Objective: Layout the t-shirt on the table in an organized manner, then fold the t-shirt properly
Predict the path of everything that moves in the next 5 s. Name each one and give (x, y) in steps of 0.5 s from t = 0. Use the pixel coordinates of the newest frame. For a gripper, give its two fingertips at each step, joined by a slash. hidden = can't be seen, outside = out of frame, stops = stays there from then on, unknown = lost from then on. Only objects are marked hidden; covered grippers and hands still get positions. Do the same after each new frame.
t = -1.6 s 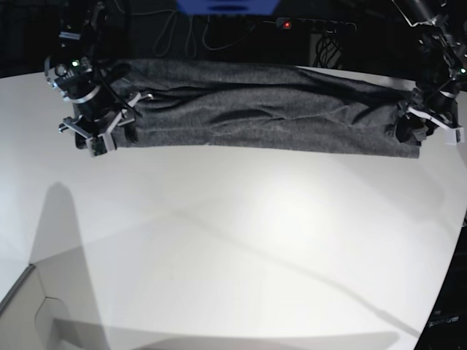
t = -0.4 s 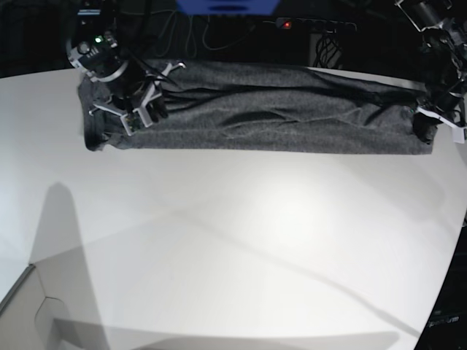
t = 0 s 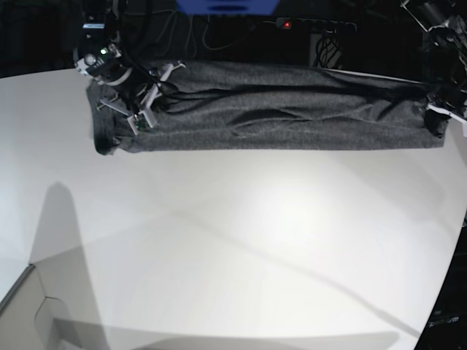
dark gray t-shirt: (258, 109) (263, 118) (260, 122) (244, 120) (234, 120) (226, 120) (221, 119) stops
robot's left gripper: (432, 125)/(429, 127) (444, 137)/(440, 138) (436, 152)/(432, 152) (391, 139)/(386, 139) (343, 153)/(338, 151) (283, 151)/(278, 148) (254, 153)/(249, 150) (242, 147)/(233, 140) (257, 159)/(241, 148) (292, 156)/(277, 148) (242, 137)/(230, 122)
robot's right gripper: (165, 105)/(164, 106) (168, 121)/(167, 121) (168, 121)/(167, 121) (157, 136)/(156, 137) (154, 138)/(153, 138) (147, 139)/(145, 139) (147, 139)/(146, 139) (147, 139)/(146, 139) (147, 139)/(146, 140) (147, 140)/(146, 140) (127, 147)/(126, 148)

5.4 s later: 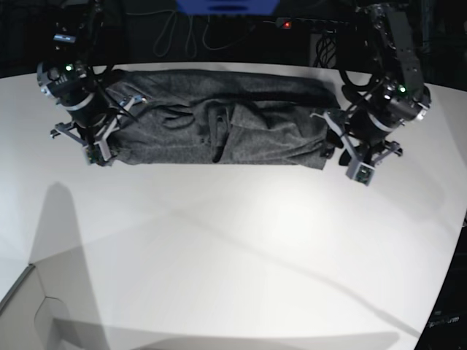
robot's left gripper: (337, 159)/(321, 152) (322, 116)/(309, 106) (354, 128)/(340, 120) (381, 132)/(366, 126) (374, 129)/(360, 121) (398, 130)/(384, 123) (397, 123)/(383, 117) (397, 123)/(383, 118) (399, 131)/(385, 125) (397, 126)/(383, 121) (393, 117)/(380, 112)
robot's right gripper: (118, 145)/(117, 145) (121, 146)/(120, 146) (120, 144)/(118, 144) (108, 140)/(83, 144) (109, 126)/(84, 127) (122, 127)/(97, 129) (121, 136)/(98, 136) (126, 138)/(104, 137) (123, 137)/(111, 137) (124, 137)/(122, 137) (125, 147)/(123, 147)

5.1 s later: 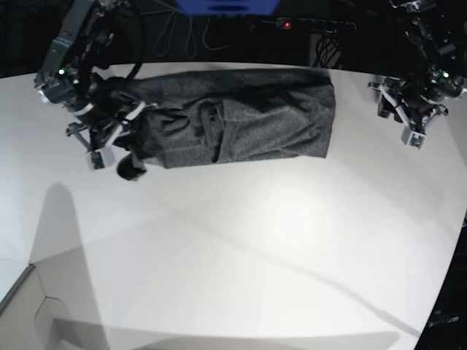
dark gray t-shirt: (225, 117) (245, 117) (265, 117) (282, 117) (287, 118) (294, 119) (298, 119) (296, 117) (292, 116) stops
robot's left gripper: (393, 117)/(380, 112) (415, 103)/(401, 100) (407, 95)/(394, 92) (402, 94)/(388, 92) (345, 113)/(345, 113) (338, 124)/(338, 124) (338, 125)/(338, 125) (376, 116)/(376, 116) (390, 111)/(390, 111) (405, 115)/(405, 115) (387, 95)/(366, 94)
robot's right gripper: (137, 144)/(134, 145) (232, 135)/(229, 136) (290, 147)/(287, 149) (325, 133)/(324, 136) (328, 139)/(327, 141) (346, 142)/(344, 144) (356, 138)/(354, 140) (354, 135)/(350, 141) (339, 136)/(329, 152) (313, 105)/(303, 119) (255, 124)/(243, 138)

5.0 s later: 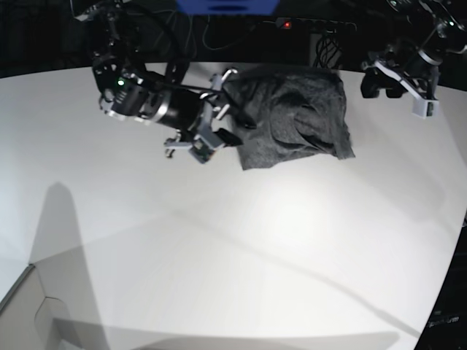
dark gray t-shirt: (290, 114) (290, 114) (290, 114) (293, 114) (297, 113) (298, 114) (297, 114) (295, 115) (271, 119) (253, 124) (206, 126)
robot's left gripper: (387, 95)/(366, 94) (346, 98)/(324, 95) (334, 94)/(313, 90) (328, 91)/(326, 91) (351, 78)/(349, 78) (341, 78)/(338, 78) (374, 82)/(346, 79) (352, 113)/(328, 116) (319, 128)/(296, 127) (300, 138)/(294, 137) (234, 164)/(231, 158)
robot's right gripper: (255, 124)/(243, 138) (248, 116)/(236, 129) (247, 114)/(235, 127) (247, 114)/(235, 128) (247, 115)/(235, 128) (248, 113)/(236, 127) (247, 114)/(235, 127) (247, 113)/(235, 126) (235, 117)/(222, 129) (166, 134)/(152, 141) (87, 124)/(73, 128)

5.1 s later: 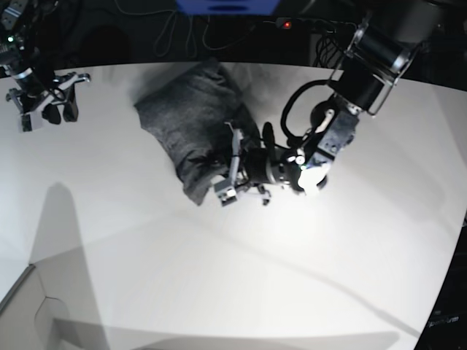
dark gray t-shirt: (197, 127) (187, 132) (180, 136) (178, 135) (180, 137) (181, 138) (181, 138) (183, 137) stops
robot's left gripper: (218, 163)/(215, 158) (187, 169)/(185, 163) (183, 177)/(183, 170) (181, 182)/(181, 165) (194, 234)/(187, 210) (340, 236)/(321, 226) (439, 118)/(438, 119) (452, 83)/(452, 83) (452, 86)/(451, 86) (453, 84)/(452, 85) (445, 67)/(445, 67)
robot's right gripper: (78, 119)/(63, 121) (68, 106)/(54, 106) (70, 96)/(56, 97) (71, 92)/(57, 93) (72, 92)/(58, 93) (77, 105)/(63, 106) (101, 110)/(95, 111) (142, 101)/(141, 101) (142, 96)/(141, 96) (144, 97)/(143, 98) (92, 85)/(91, 85)

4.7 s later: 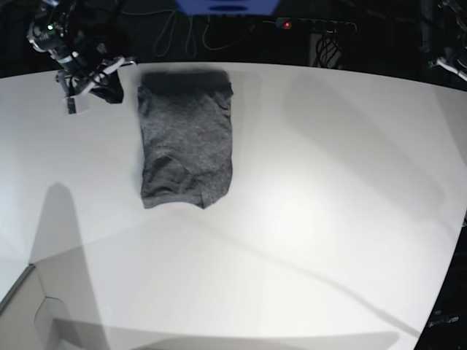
robot's left gripper: (452, 79)/(452, 79) (431, 47)/(431, 47) (385, 27)/(385, 27) (340, 24)/(340, 24) (329, 34)/(329, 34) (321, 48)/(321, 48) (315, 50)/(315, 50) (308, 38)/(308, 38) (305, 38)/(305, 38) stops
robot's right gripper: (122, 98)/(121, 99) (62, 73)/(61, 73) (74, 44)/(73, 43) (109, 34)/(108, 34) (127, 16)/(126, 15) (117, 14)/(117, 14) (106, 22)/(105, 22) (106, 25)/(106, 25) (119, 29)/(118, 29) (124, 43)/(123, 43) (124, 42)/(123, 42)

